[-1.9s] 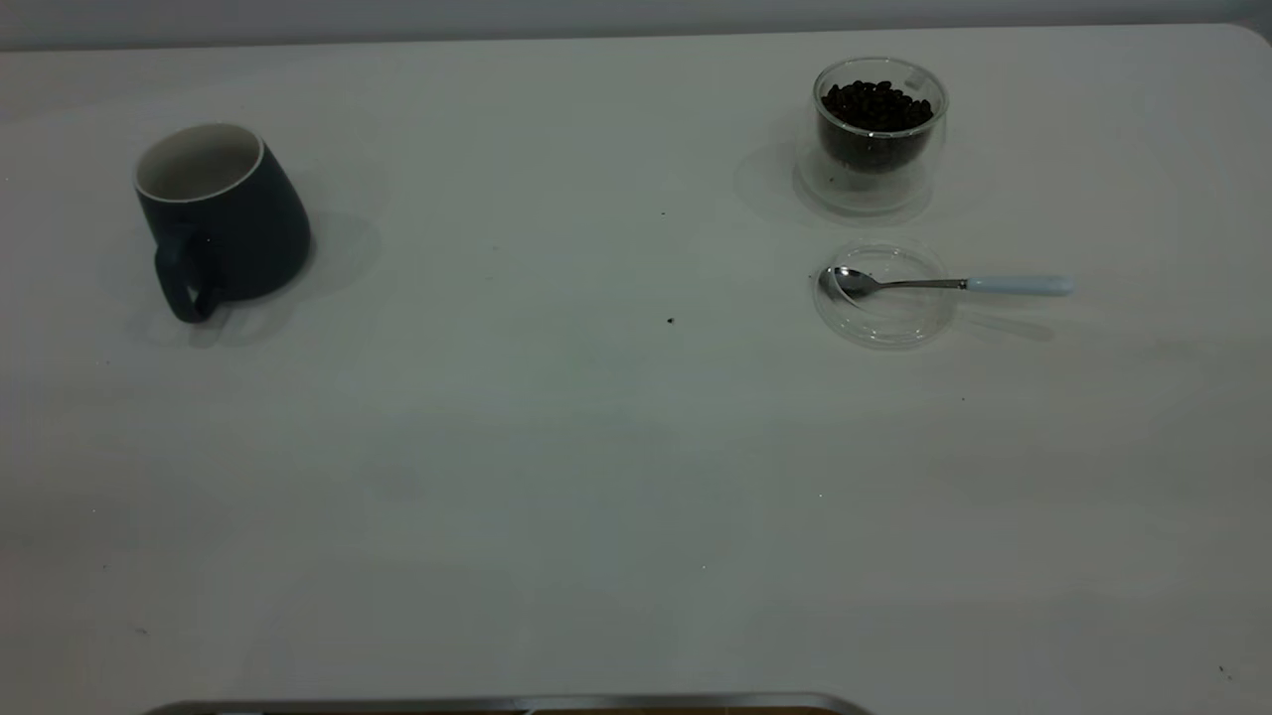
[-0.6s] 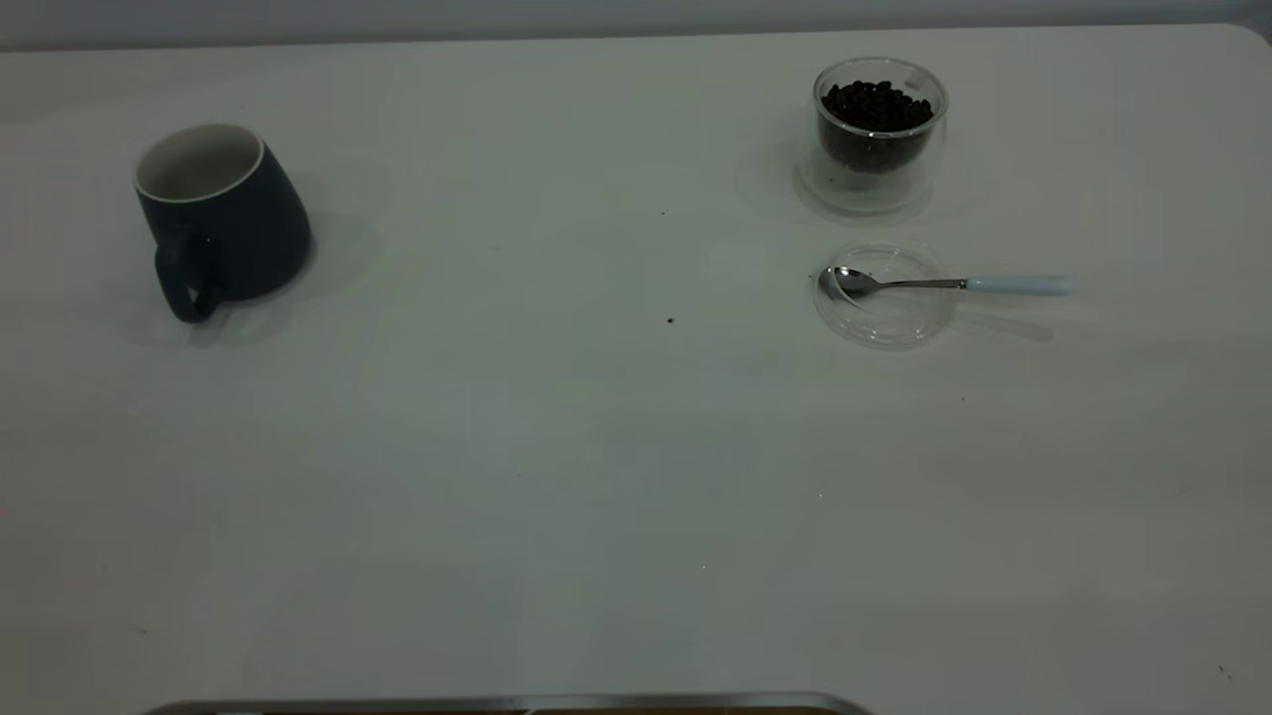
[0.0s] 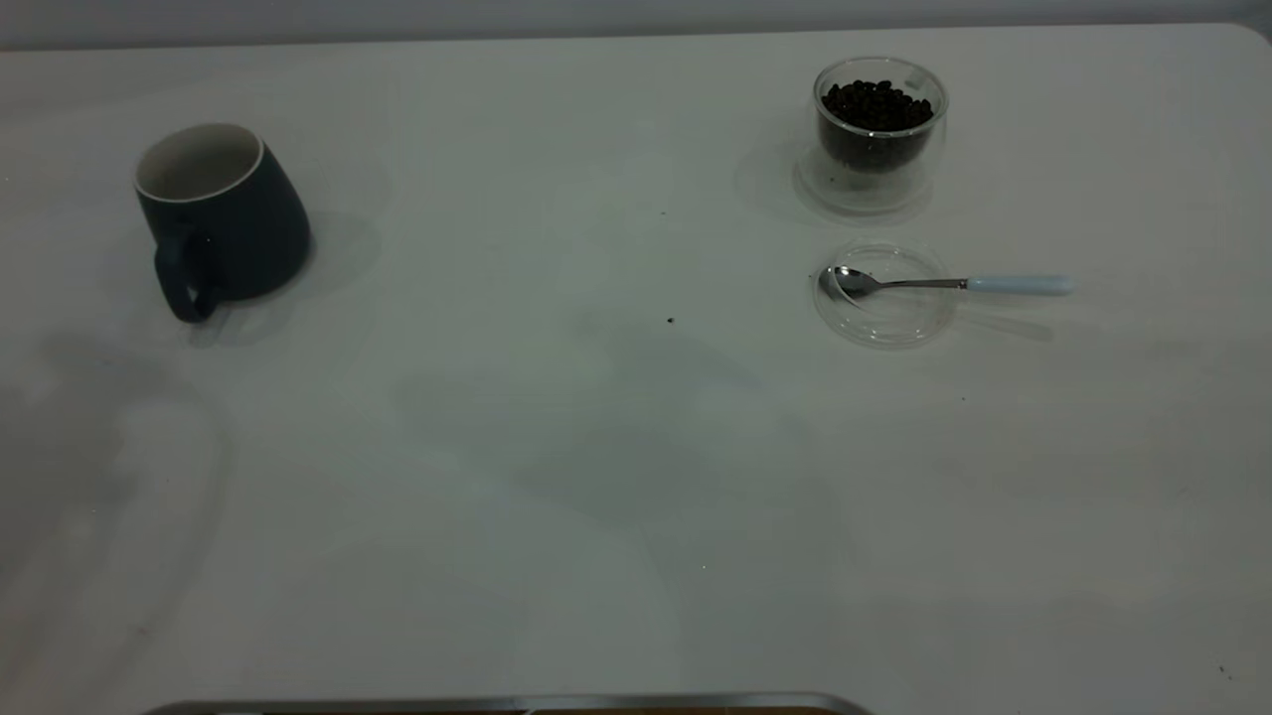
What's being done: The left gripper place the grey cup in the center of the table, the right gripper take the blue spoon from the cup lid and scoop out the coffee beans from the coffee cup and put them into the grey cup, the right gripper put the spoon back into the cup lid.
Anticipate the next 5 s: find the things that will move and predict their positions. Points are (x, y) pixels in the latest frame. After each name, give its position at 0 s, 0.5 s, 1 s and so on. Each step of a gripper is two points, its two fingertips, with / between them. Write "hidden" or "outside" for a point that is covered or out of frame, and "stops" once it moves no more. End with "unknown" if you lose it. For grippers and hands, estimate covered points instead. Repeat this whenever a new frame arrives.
dark grey mug: (225, 219) (229, 218) (329, 213) (430, 208) (531, 203) (561, 207) (572, 210) (582, 212) stops
robot's left gripper: outside outside (74, 135)/(63, 199) (240, 148)/(224, 214) (480, 125)/(471, 197) outside/(440, 81) outside outside outside outside outside

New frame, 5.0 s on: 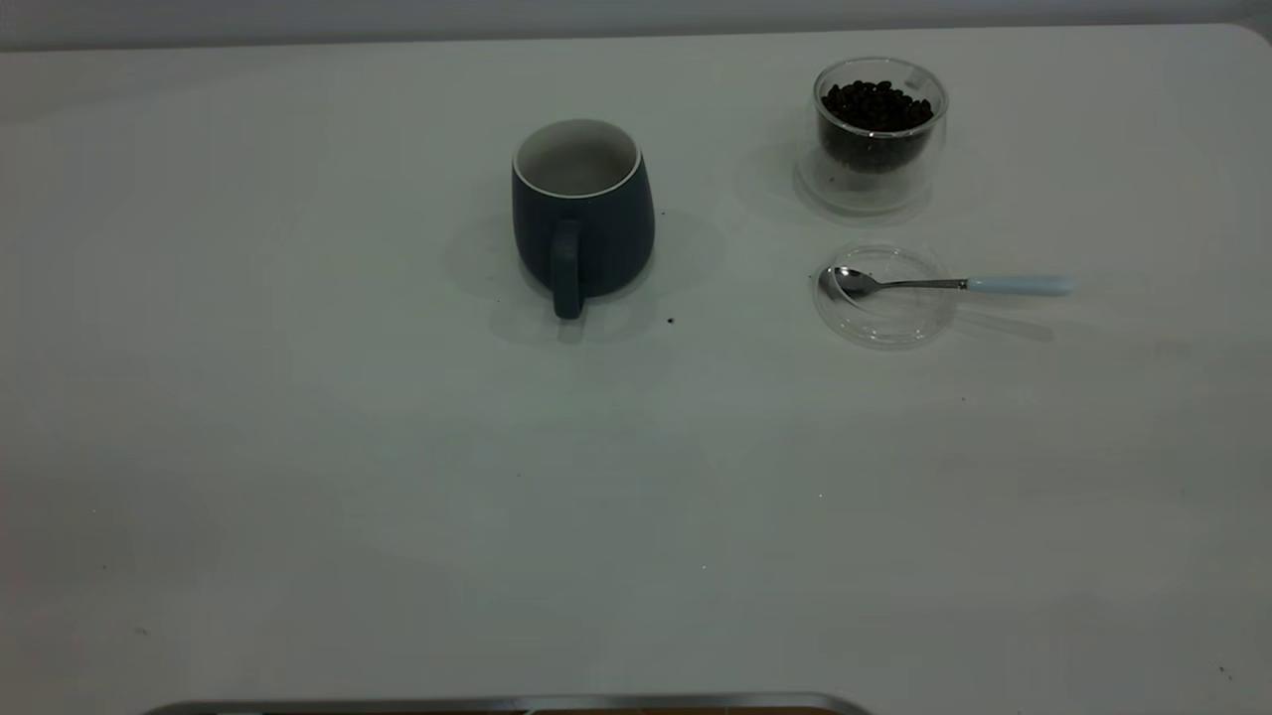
robot's right gripper: outside outside outside outside (1094, 0)/(1162, 80) (1091, 156)/(1148, 229) (1054, 249)/(1098, 319) (1040, 266)/(1077, 330) (1031, 275)/(1068, 330) (1015, 261)/(1044, 307) (1011, 258)/(1026, 286)

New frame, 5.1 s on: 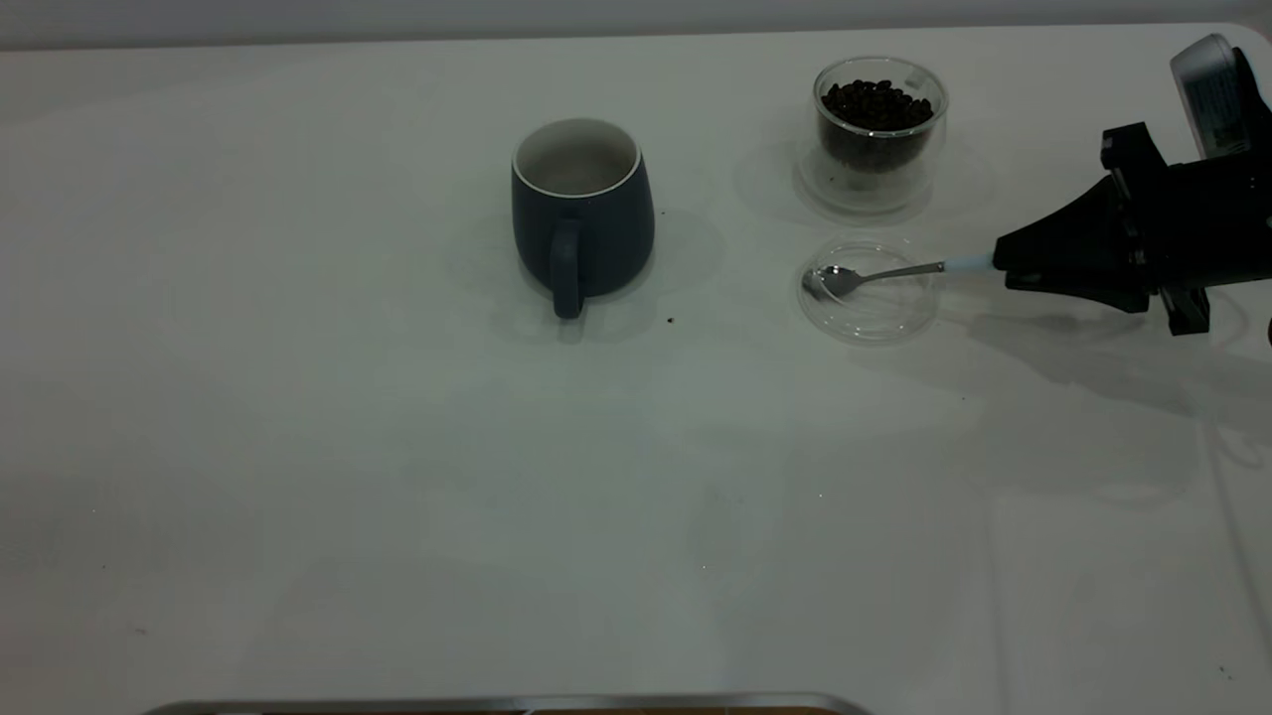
blue-handled spoon: (924, 270) (946, 206) (969, 142) (991, 78) (976, 82) (959, 88) (956, 77) (963, 53) (891, 65) (780, 69) (706, 82)
clear cup lid: (869, 290) (857, 291) (846, 291) (835, 292) stops
robot's right gripper: (1012, 267)/(1021, 283) (1039, 197)/(1045, 208) (1091, 20)/(1098, 30) (1071, 57)/(1082, 64) (1032, 83)/(1042, 92) (1004, 106)/(1012, 117) (1054, 66)/(1059, 79) (1061, 44)/(1064, 59) (1027, 36)/(1027, 53) (881, 66)/(883, 82) (760, 77)/(766, 92)

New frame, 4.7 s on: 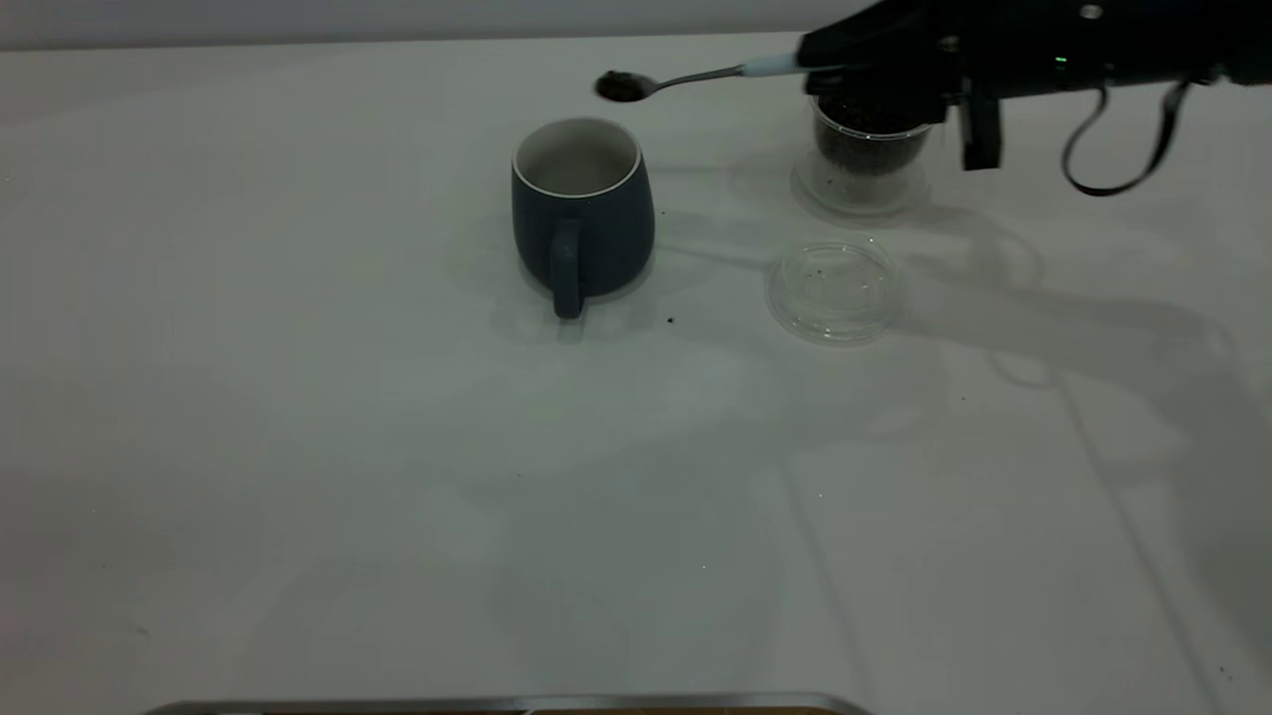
blue-handled spoon: (719, 76) (696, 88) (682, 72) (800, 80) (946, 205) (924, 254) (898, 263) (895, 271) (892, 277) (881, 279) (874, 280)
robot's right gripper: (814, 66)/(818, 82) (763, 88)/(770, 97) (764, 79)/(771, 82) (975, 57)/(978, 73) (1053, 229)/(1057, 244) (1028, 270)/(1031, 284) (981, 256)/(985, 269) (978, 262)/(986, 283) (950, 258)/(965, 293) (935, 254)/(974, 324) (1054, 190)/(1111, 243)

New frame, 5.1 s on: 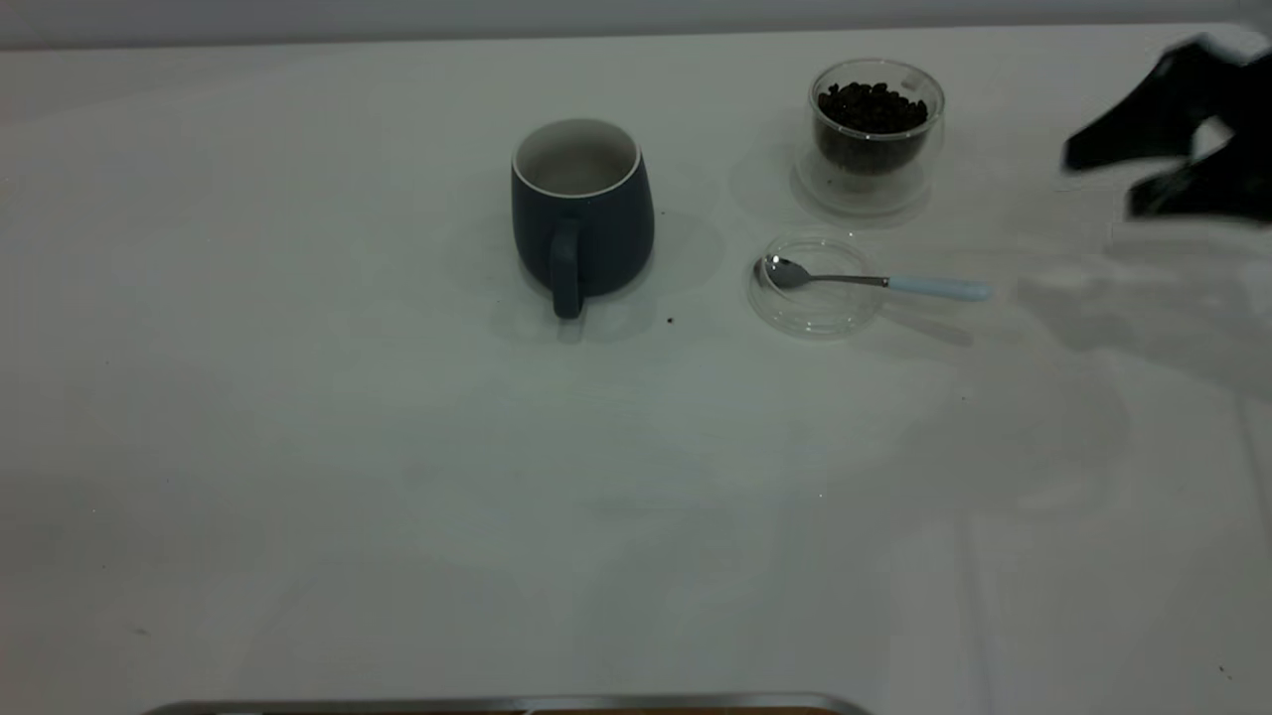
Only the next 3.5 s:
robot's right gripper: (1085, 157)/(1146, 206) outside outside outside outside outside outside outside

